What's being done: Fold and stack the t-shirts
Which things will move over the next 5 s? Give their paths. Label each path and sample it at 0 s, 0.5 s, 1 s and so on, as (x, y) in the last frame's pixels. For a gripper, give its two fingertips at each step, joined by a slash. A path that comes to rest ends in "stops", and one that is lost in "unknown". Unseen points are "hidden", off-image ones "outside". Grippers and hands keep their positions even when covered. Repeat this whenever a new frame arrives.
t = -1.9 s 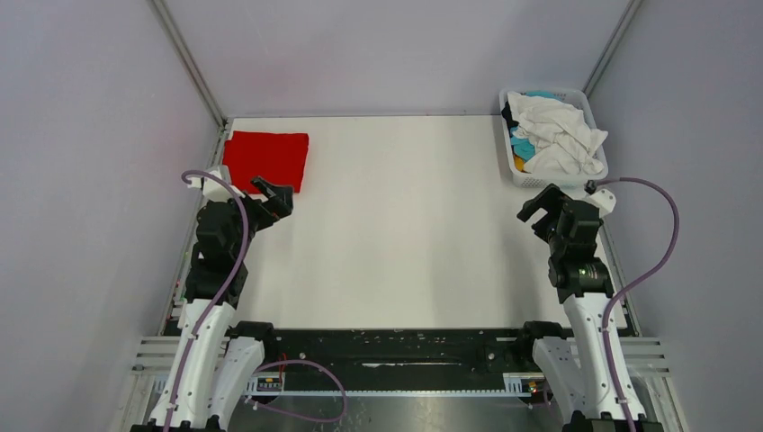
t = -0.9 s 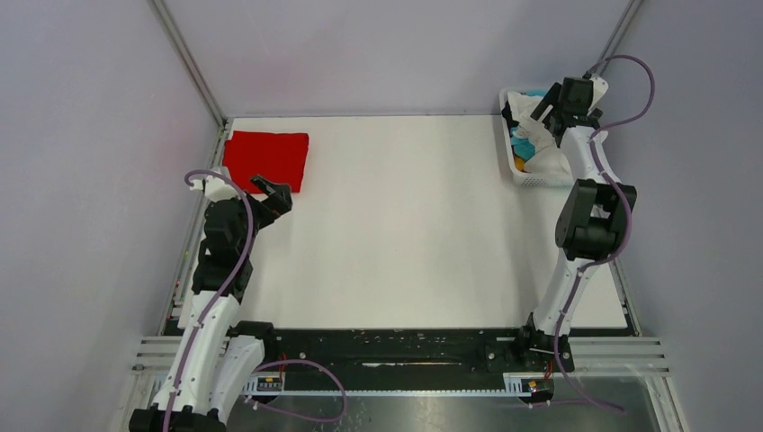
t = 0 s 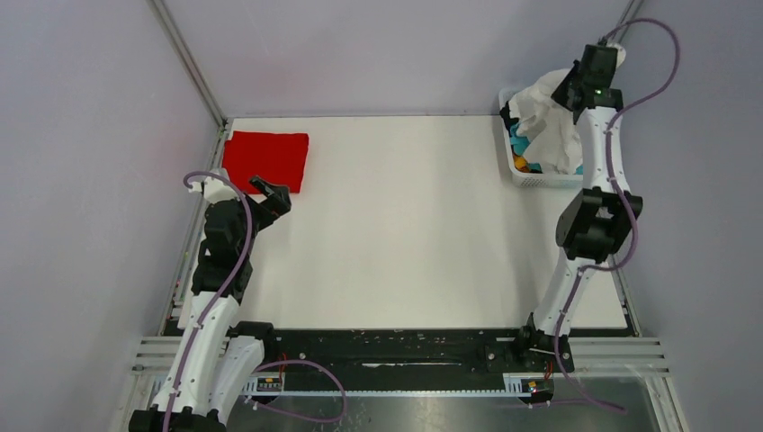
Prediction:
white t-shirt: (553, 122) (461, 100) (416, 202) (409, 232) (410, 232) (412, 234) (412, 236) (410, 241) (409, 243) (403, 232) (399, 214)
robot's left gripper: (257, 203)/(285, 186) (265, 210)/(291, 192) (270, 221)/(293, 199) (314, 253)/(340, 236) (335, 266)/(362, 253) (367, 256)/(369, 255) (355, 259)/(356, 259) (346, 262)/(347, 262) (332, 261)/(333, 261) (313, 214)/(313, 214) (237, 128)/(238, 128)
robot's right gripper: (559, 94)/(559, 94) (492, 59)/(492, 59) (443, 167)/(453, 169) (434, 197)/(467, 194) (370, 215)/(397, 203) (383, 222)/(402, 213) (394, 225)/(412, 215) (410, 218)/(410, 218) (433, 203)/(433, 203) (492, 180)/(492, 180) (567, 139)/(567, 139)

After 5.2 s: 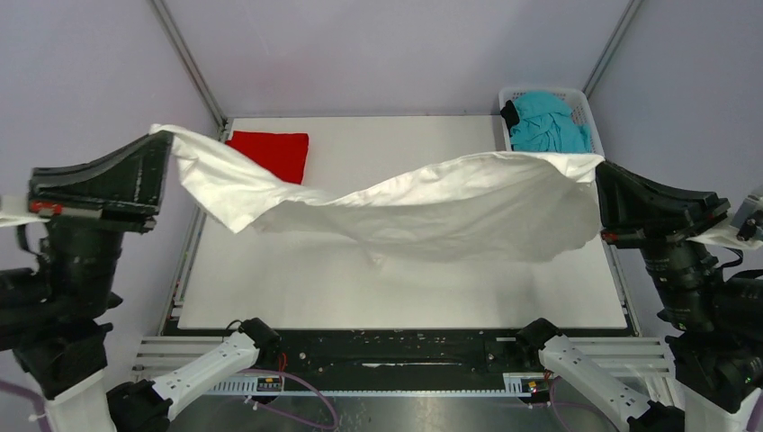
white t-shirt: (399, 208) (387, 242) (384, 254) (381, 264) stops
robot's left gripper: (171, 123)/(172, 124) (195, 67)/(196, 67) (305, 134)/(315, 132) (304, 156)/(335, 146) (311, 191)/(337, 177) (321, 179)/(345, 163) (349, 140)/(367, 121) (330, 157)/(353, 138) (332, 170)/(353, 151) (352, 135)/(373, 117) (326, 158)/(352, 141)
robot's right gripper: (594, 153)/(594, 153) (570, 146)/(570, 146) (485, 181)/(502, 183) (460, 179)/(492, 185) (436, 210)/(462, 218) (435, 216)/(461, 224) (436, 216)/(463, 225) (439, 221)/(466, 228) (439, 221)/(467, 229) (444, 220)/(472, 228) (445, 213)/(474, 221)

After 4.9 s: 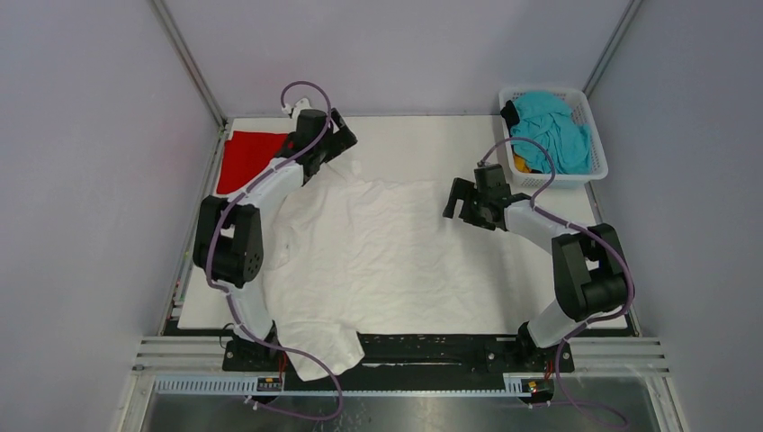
white t-shirt: (381, 263) (381, 262) (381, 261) (381, 261) (382, 261) (383, 256) (386, 248) (386, 247) (386, 247) (383, 246) (379, 238)
robot's left gripper: (327, 154)/(353, 137) (335, 155)/(357, 137) (345, 147)/(365, 129) (329, 159)/(353, 141) (334, 165)/(357, 149) (345, 156)/(366, 138) (354, 138)/(375, 120) (332, 161)/(360, 148) (328, 213)/(355, 199) (314, 218)/(339, 201) (315, 218)/(340, 201)
robot's right gripper: (445, 213)/(473, 221) (447, 212)/(476, 220) (452, 211)/(481, 221) (452, 211)/(480, 221) (452, 212)/(480, 221) (452, 212)/(480, 222) (461, 197)/(489, 208) (461, 185)/(489, 194) (456, 167)/(474, 140) (476, 206)/(478, 177) (475, 176)/(483, 148)

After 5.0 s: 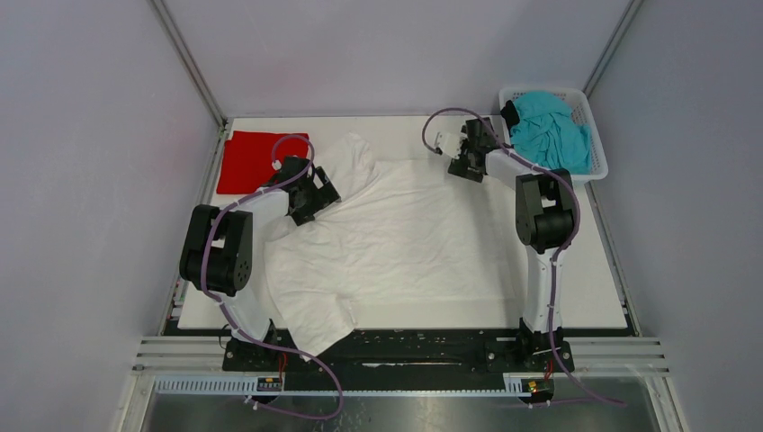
white t-shirt: (379, 237) (379, 236) (379, 236) (381, 233) (391, 217) stops
robot's left gripper: (315, 218)/(340, 201) (315, 220)/(340, 203) (322, 220)/(349, 204) (334, 230)/(361, 214) (352, 198)/(377, 183) (342, 215)/(371, 202) (300, 298)/(332, 285) (306, 309)/(325, 303) (320, 309)/(320, 309) (327, 329)/(328, 329) (328, 333)/(329, 333)
robot's right gripper: (476, 171)/(486, 143) (481, 135)/(504, 114) (458, 147)/(489, 154) (435, 232)/(463, 242) (445, 209)/(469, 225) (461, 209)/(489, 224) (477, 221)/(505, 238) (478, 223)/(506, 239) (487, 226)/(515, 245) (510, 268)/(536, 292) (511, 267)/(528, 282)

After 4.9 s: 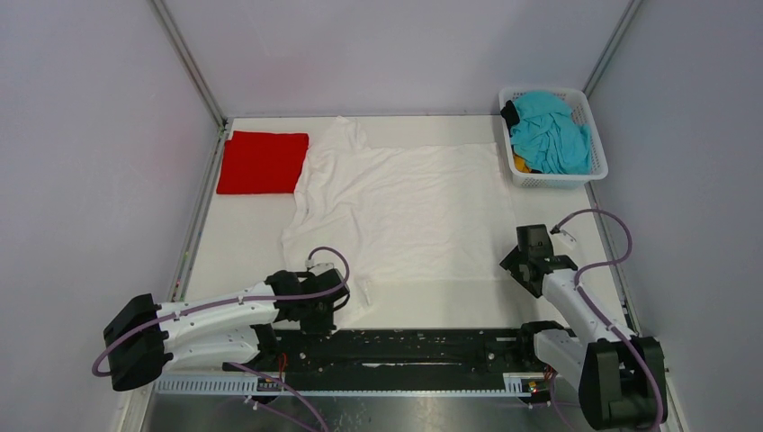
white t-shirt: (391, 216) (391, 216) (391, 219) (392, 230) (394, 226) (397, 213) (397, 207) (396, 205) (396, 205) (395, 216) (393, 249)
robot's left gripper: (328, 334)/(329, 333) (332, 328)/(332, 327) (334, 333)/(335, 333) (336, 345)/(337, 345) (348, 274)/(349, 274) (330, 215)/(331, 215) (326, 191)/(327, 191) (315, 177)/(342, 169) (333, 200)/(359, 189) (336, 227)/(360, 213) (327, 270)/(352, 256)
robot's right gripper: (510, 267)/(529, 285) (512, 263)/(519, 269) (512, 272)/(512, 272) (509, 290)/(509, 290) (507, 280)/(507, 280) (513, 256)/(514, 256) (512, 236)/(513, 237) (500, 208)/(526, 226) (469, 217)/(497, 232) (449, 228)/(475, 242) (456, 266)/(483, 281)

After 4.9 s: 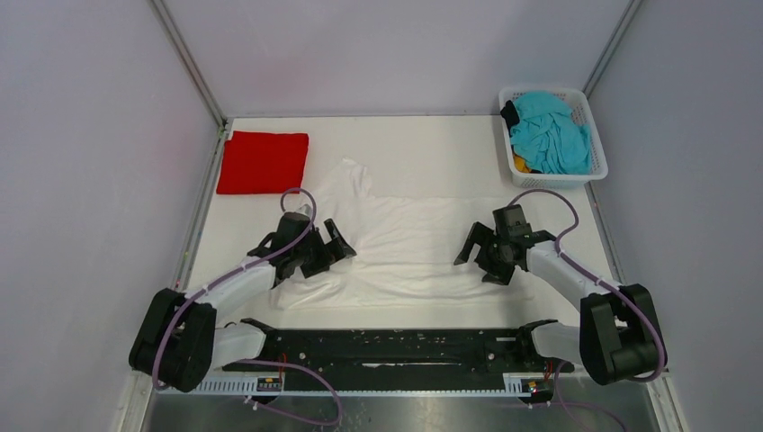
white t-shirt: (393, 247) (392, 261) stops
robot's left gripper: (329, 266)/(354, 252) (319, 279)/(345, 265) (314, 240)/(344, 227) (339, 165)/(369, 161) (344, 171)/(366, 171) (356, 174)/(357, 174) (351, 179)/(352, 179) stops
robot's right gripper: (456, 263)/(483, 279) (456, 280)/(485, 296) (463, 243)/(493, 256) (474, 240)/(506, 252) (475, 243)/(507, 254) (481, 240)/(513, 252) (467, 198)/(493, 185) (495, 218)/(498, 192) (503, 230)/(504, 209) (504, 230)/(504, 211) (505, 236)/(503, 222)

